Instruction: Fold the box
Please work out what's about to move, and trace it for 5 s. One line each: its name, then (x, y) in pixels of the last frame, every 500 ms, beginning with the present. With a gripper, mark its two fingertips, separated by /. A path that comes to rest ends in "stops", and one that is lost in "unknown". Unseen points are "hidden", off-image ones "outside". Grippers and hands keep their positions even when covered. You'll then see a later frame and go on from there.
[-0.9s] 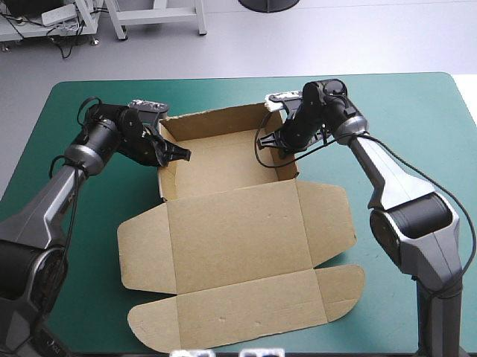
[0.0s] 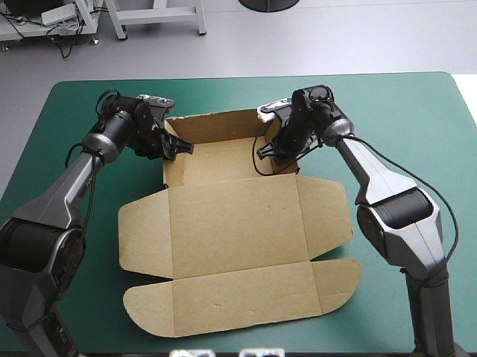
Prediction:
open brown cardboard box: (238, 221) (238, 220) (238, 219) (238, 219) (238, 219) (252, 228) (289, 235) (334, 238) (379, 241) (395, 239) (397, 236)
left gripper: (168, 158)/(173, 158) (141, 127)/(147, 134) (113, 95)/(121, 109) (62, 105)/(83, 120) (21, 230)/(57, 241) (43, 286)/(71, 295) (52, 293)/(75, 301) (51, 292)/(73, 299) (51, 290)/(70, 297) (48, 290)/(67, 295) (44, 289)/(64, 295)
right gripper: (275, 163)/(279, 161) (279, 149)/(285, 148) (283, 135)/(290, 134) (285, 129)/(294, 128) (278, 145)/(288, 143) (277, 152)/(284, 150) (317, 163)/(322, 161) (378, 178)/(383, 177) (438, 193)/(443, 193) (465, 182)/(468, 182) (476, 157)/(476, 159)

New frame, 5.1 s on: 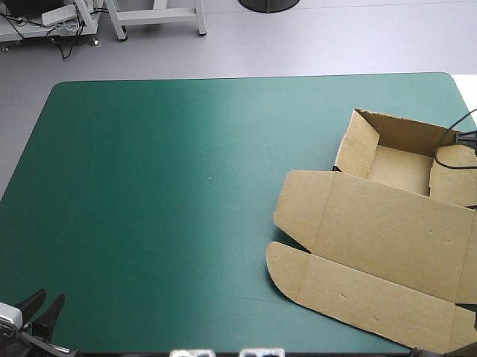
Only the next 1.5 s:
left gripper: (44, 289)/(63, 295) (44, 289)/(63, 295) (60, 291)/(77, 297) (77, 280)/(91, 285)
right gripper: (476, 154)/(476, 156) (476, 147)/(476, 150) (472, 204)/(476, 213) (439, 262)/(468, 269)

